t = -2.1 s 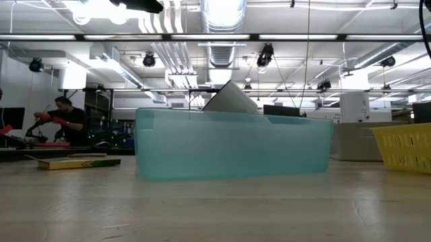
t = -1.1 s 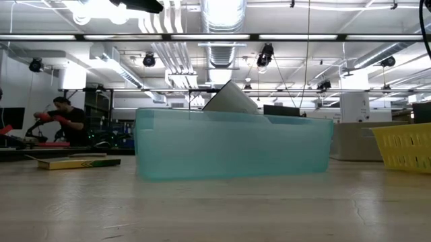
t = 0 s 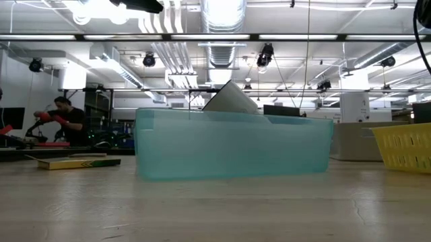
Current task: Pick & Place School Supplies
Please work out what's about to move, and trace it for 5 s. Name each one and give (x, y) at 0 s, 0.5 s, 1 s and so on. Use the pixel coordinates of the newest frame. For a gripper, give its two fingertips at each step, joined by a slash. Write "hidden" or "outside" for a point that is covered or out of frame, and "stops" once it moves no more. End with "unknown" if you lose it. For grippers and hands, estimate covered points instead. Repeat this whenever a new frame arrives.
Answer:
robot's right gripper: outside outside outside outside outside outside/(248, 7) (213, 31)/(212, 40) (209, 30)/(208, 38) (202, 45)/(202, 53) (187, 57)/(188, 65) (197, 48)/(197, 55)

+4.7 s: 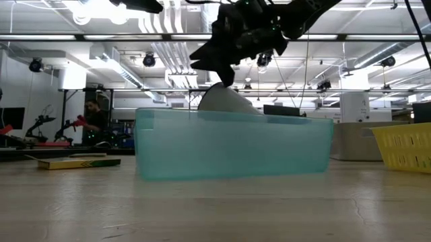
translucent teal plastic bin: (233, 145) (233, 145) (233, 145) (233, 145) (233, 145) (233, 145) (233, 145) (233, 145) (240, 144) (251, 143) (254, 143)
robot's right gripper: (192, 56)/(192, 63) (198, 45)/(197, 52) (203, 42)/(201, 46) (217, 47)/(213, 53) (260, 74)/(252, 81) (277, 62)/(261, 77) (289, 99)/(270, 109) (303, 124)/(283, 128) (305, 126)/(297, 128) (356, 113)/(349, 116) (318, 63)/(312, 67)

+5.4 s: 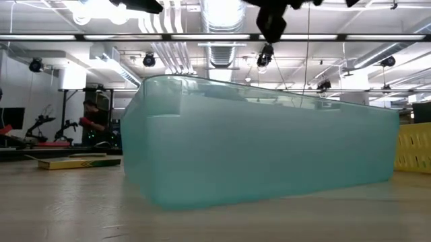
robot's right gripper: outside (211, 15)/(211, 20) (249, 84)/(253, 89) (252, 98)/(257, 103) (248, 130)/(255, 133) (248, 139)/(254, 141) (249, 135)/(254, 136) (243, 127)/(248, 131) (227, 85)/(231, 96) (220, 94)/(226, 112) (214, 111)/(219, 125)

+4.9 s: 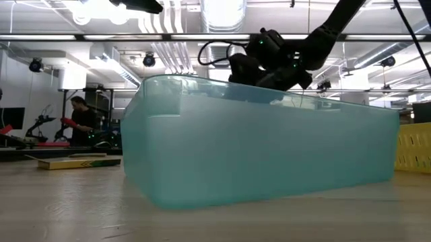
translucent teal plastic bin: (255, 143) (255, 143) (255, 143) (255, 143) (255, 143) (255, 143) (255, 143) (255, 143) (256, 142) (262, 142) (265, 142)
robot's right gripper: (214, 109)/(220, 125) (212, 112)/(216, 125) (211, 113)/(216, 125) (216, 92)/(217, 103) (218, 93)/(219, 101) (217, 111)/(218, 117) (203, 129)/(205, 139) (194, 139)/(197, 148) (193, 146)/(197, 155) (195, 150)/(197, 157) (198, 159)/(198, 159)

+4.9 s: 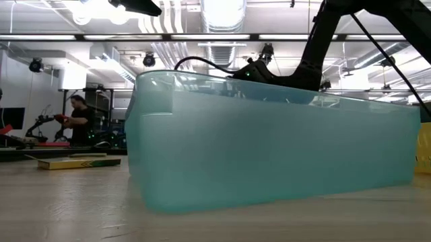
robot's right gripper: (198, 158)/(198, 159) (199, 162)/(200, 159) (201, 163)/(201, 161) (201, 162)/(200, 158) (210, 155)/(208, 150) (203, 159)/(202, 153) (204, 159)/(204, 151) (201, 158)/(201, 149) (202, 157)/(202, 154) (203, 157)/(203, 157) (209, 160)/(209, 160)

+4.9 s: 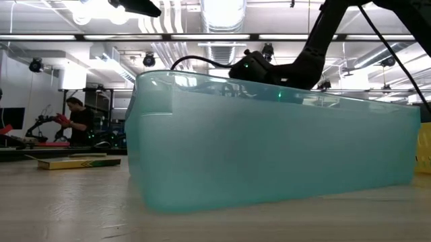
translucent teal plastic bin: (265, 142) (265, 142) (266, 142) (270, 142) (286, 142) (291, 143) stops
robot's right gripper: (207, 160)/(207, 160) (202, 137)/(202, 137) (179, 133)/(179, 133) (184, 156)/(184, 156) (224, 159)/(224, 159) (244, 136)/(244, 136) (262, 118)/(262, 118) (278, 142)/(276, 139) (268, 152)/(265, 146) (270, 158)/(266, 152) (267, 156)/(264, 150)

